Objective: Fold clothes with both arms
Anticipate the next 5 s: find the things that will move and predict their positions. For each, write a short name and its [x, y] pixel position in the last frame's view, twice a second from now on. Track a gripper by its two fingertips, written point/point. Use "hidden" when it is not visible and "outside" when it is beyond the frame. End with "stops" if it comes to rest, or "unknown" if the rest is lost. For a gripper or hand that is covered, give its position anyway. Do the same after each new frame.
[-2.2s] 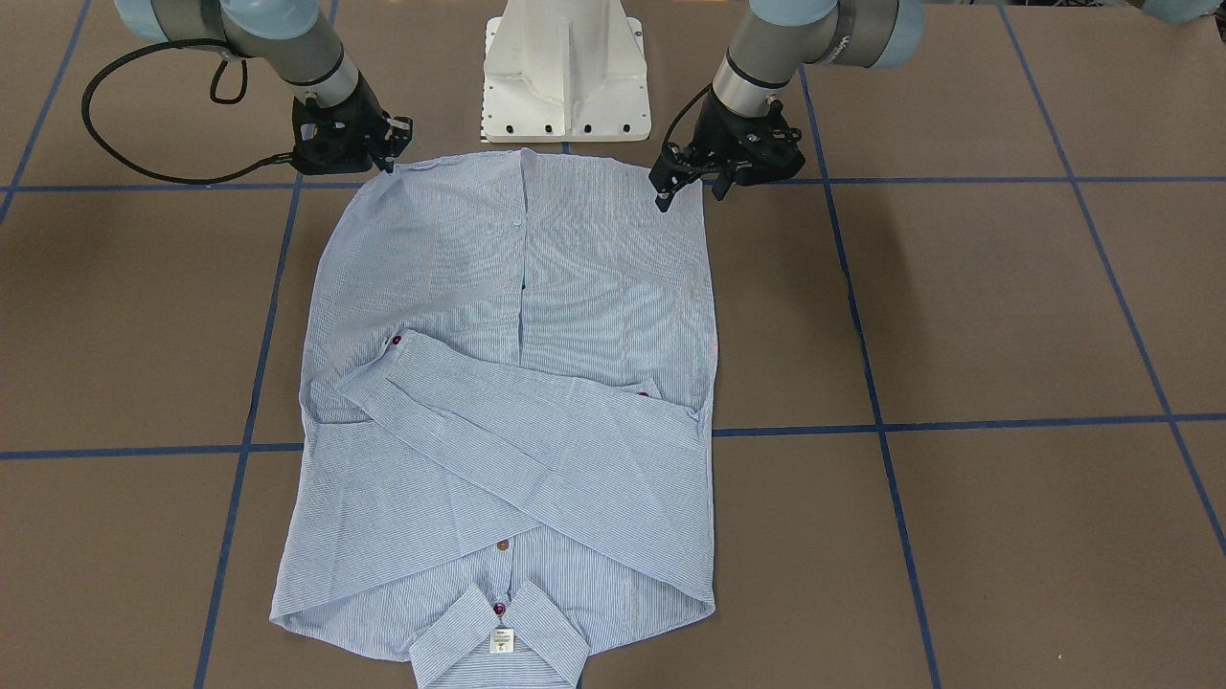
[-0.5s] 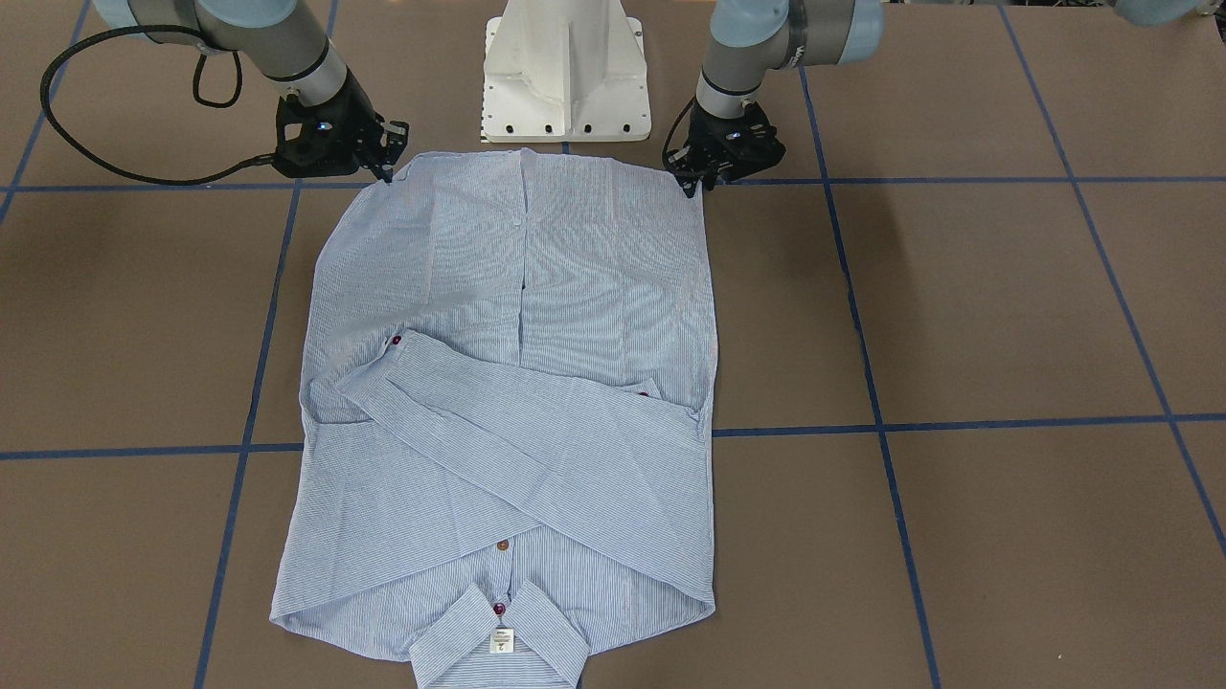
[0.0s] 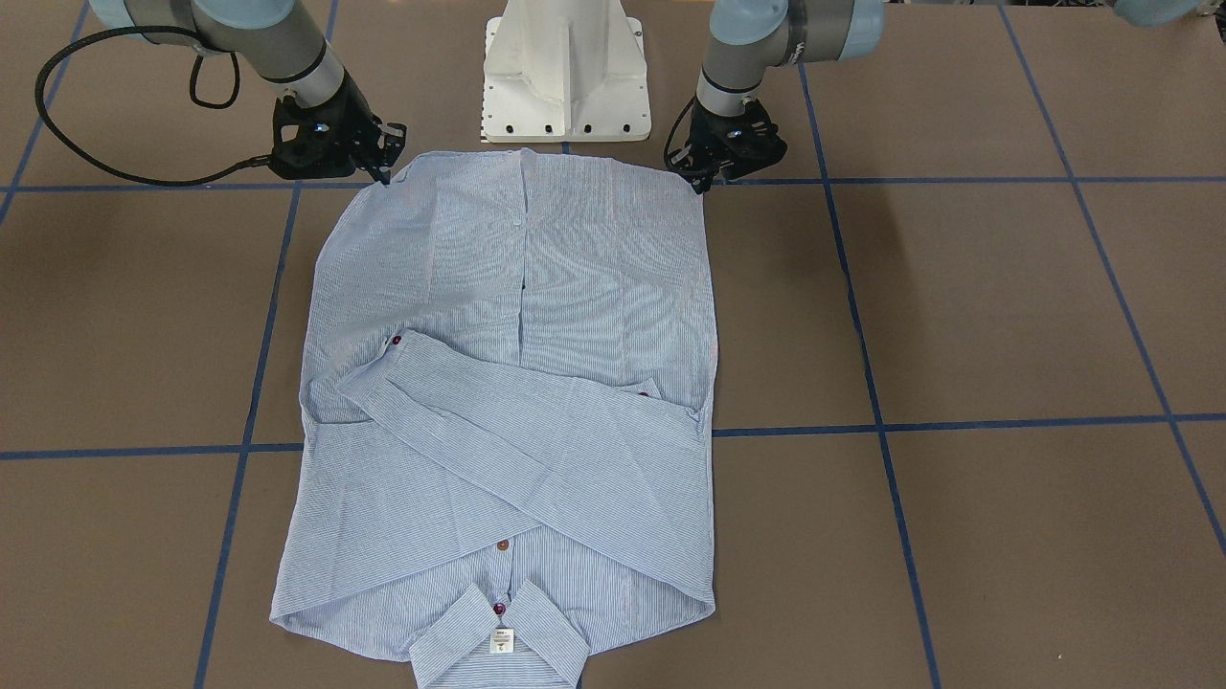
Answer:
light blue striped shirt: [508, 408] [508, 408] [521, 377] [536, 344] [548, 316] [547, 319] [546, 322] stops
robot's left gripper: [703, 188]/[694, 191] [695, 182]/[694, 182] [691, 132]/[691, 132] [686, 72]/[686, 72] [695, 34]/[694, 34] [710, 81]/[710, 81] [719, 104]/[719, 104] stops
robot's right gripper: [386, 181]/[385, 181] [386, 180]/[385, 180] [396, 147]/[396, 147] [402, 95]/[401, 95] [374, 83]/[373, 84] [346, 132]/[345, 132] [342, 149]/[341, 149] [339, 152]/[338, 152] [337, 155]/[336, 155] [333, 163]/[332, 163] [330, 165]/[329, 165]

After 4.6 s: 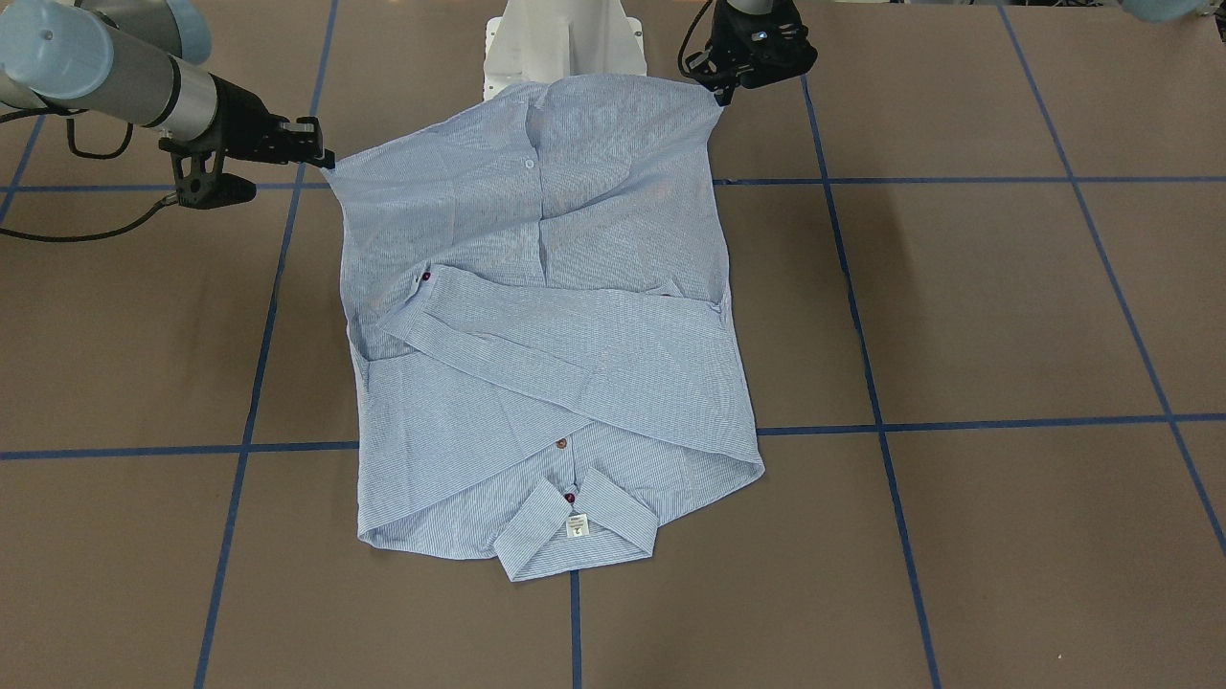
light blue striped shirt: [546, 325] [547, 333] [547, 341] [548, 352] [549, 373] [550, 394] [552, 403] [555, 410] [559, 416] stops
robot's left gripper: [721, 102]/[721, 102] [722, 103]/[722, 104] [714, 109]/[714, 109] [717, 122]/[717, 122] [746, 160]/[746, 160] [785, 232]/[784, 232] [794, 322]/[794, 322] [807, 390]/[806, 390] [825, 434]/[824, 435] [823, 443]/[822, 443] [818, 442]/[816, 442]
robot's right gripper: [332, 163]/[331, 163] [328, 167]/[327, 167] [329, 174]/[328, 174] [340, 204]/[339, 204] [338, 261]/[338, 261] [345, 341]/[344, 341] [342, 422]/[341, 422] [356, 479]/[355, 479] [346, 503]/[345, 503] stops

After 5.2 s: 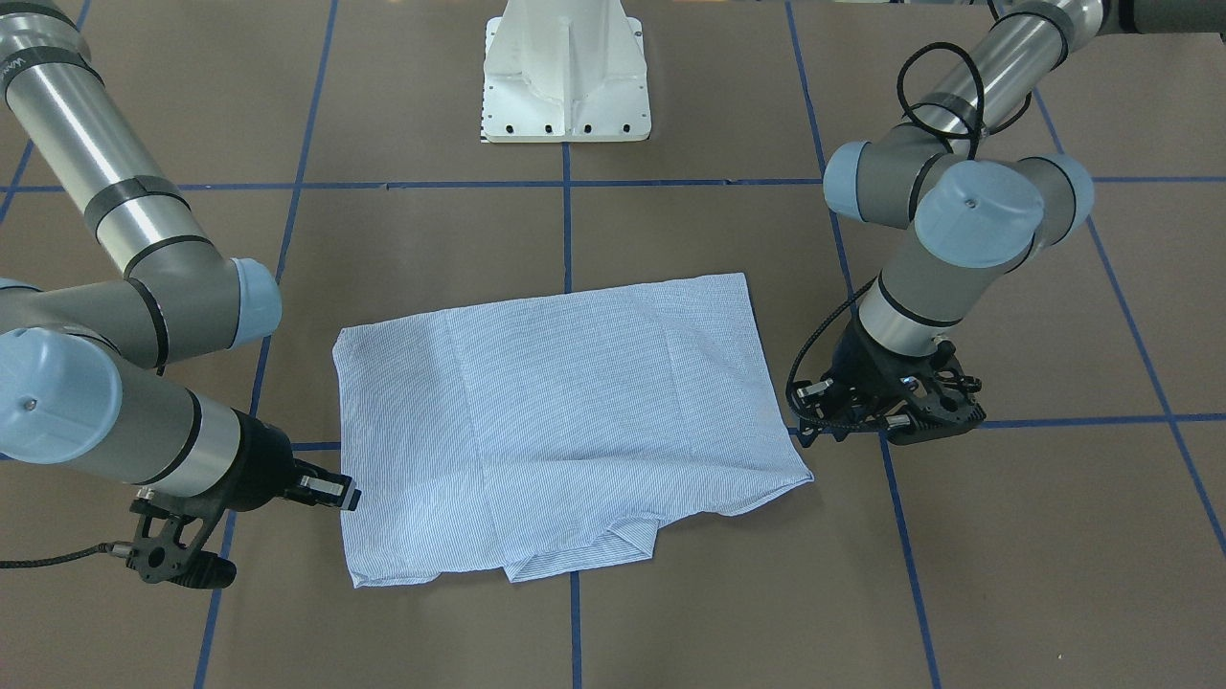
light blue striped shirt: [556, 423] [556, 423] [556, 423] [556, 423] [556, 423] [556, 423] [556, 423] [551, 421] [519, 401] [442, 314] [401, 261]
robot's left gripper: [828, 437]/[806, 440] [855, 391]/[784, 401] [849, 366]/[776, 376] [850, 366]/[776, 375] [854, 367]/[780, 377] [854, 366]/[781, 376] [854, 366]/[780, 375] [856, 366]/[783, 376] [858, 365]/[784, 375] [857, 361]/[784, 370] [846, 356]/[773, 364]
robot's right gripper: [355, 500]/[342, 497] [343, 451]/[287, 447] [358, 375]/[296, 375] [365, 355]/[305, 356] [388, 340]/[339, 338] [374, 345]/[344, 343] [365, 353]/[333, 350] [346, 348]/[343, 347] [314, 282]/[313, 282] [276, 131]/[275, 131] [313, 44]/[312, 44]

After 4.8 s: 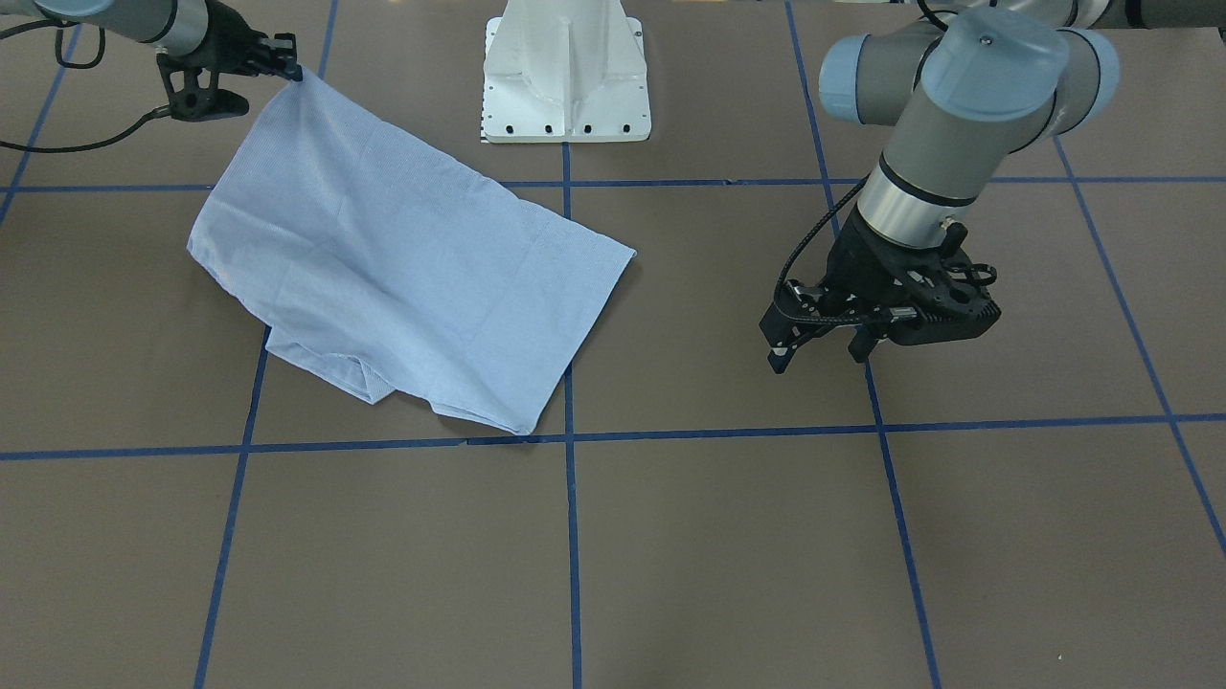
light blue striped shirt: [398, 264] [405, 256] [412, 249] [419, 241] [420, 241] [420, 241] [420, 241] [425, 245] [460, 269] [484, 312] [505, 359]
robot's left gripper: [851, 358]/[778, 367] [821, 345]/[748, 350] [719, 277]/[654, 279] [650, 221]/[595, 223] [648, 238]/[599, 246] [630, 243]/[594, 248] [624, 251]/[595, 256] [607, 248]/[605, 249] [644, 283]/[643, 283] [694, 398]/[693, 399] [669, 500]/[668, 501]
robot's right gripper: [299, 73]/[299, 73] [323, 57]/[303, 57] [312, 172]/[258, 177] [310, 244]/[249, 248] [322, 248]/[261, 254] [323, 249]/[262, 255] [322, 250]/[261, 255] stops

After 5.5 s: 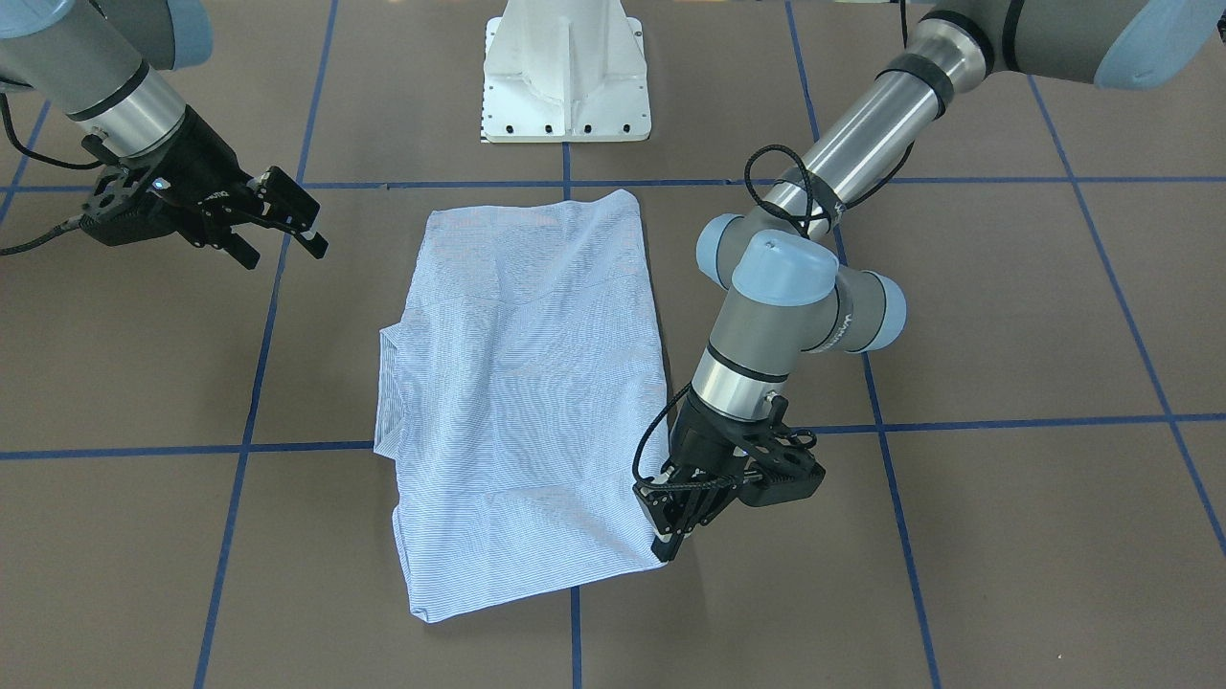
robot's left gripper: [662, 552]/[661, 552] [665, 568]/[651, 571] [698, 512]/[639, 521] [766, 384]/[706, 392] [795, 352]/[738, 359] [793, 351]/[737, 359] [790, 350]/[733, 358] [789, 350]/[733, 357] [788, 350]/[731, 357] [769, 336]/[713, 343] [684, 264]/[634, 275]
robot's right gripper: [322, 254]/[259, 265] [329, 256]/[266, 267] [350, 251]/[284, 268] [399, 251]/[332, 266] [460, 241]/[394, 252] [473, 248]/[414, 259] [471, 252]/[424, 260] [451, 250]/[448, 250] [447, 246]/[446, 246] [463, 235]/[429, 239] [475, 220]/[413, 225]

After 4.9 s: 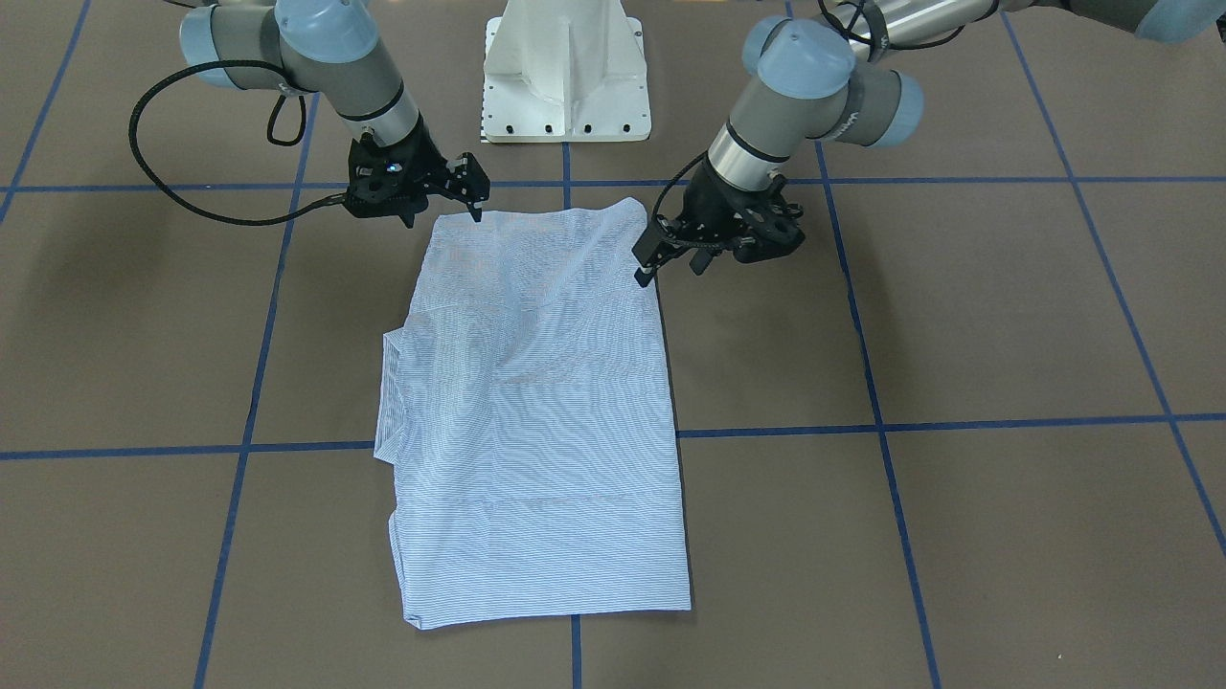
robot's left gripper: [694, 275]/[643, 284] [658, 229]/[610, 241] [651, 216]/[606, 227] [643, 217]/[608, 226] [624, 219]/[621, 220] stops
robot's right gripper: [476, 219]/[415, 225] [471, 223]/[409, 227] [472, 224]/[410, 228] [470, 225]/[408, 229] [474, 225]/[415, 221] [488, 231]/[437, 213] [489, 235]/[440, 214] [487, 236]/[438, 215] [484, 236]/[444, 219] [472, 237]/[455, 230] [469, 228]/[468, 228]

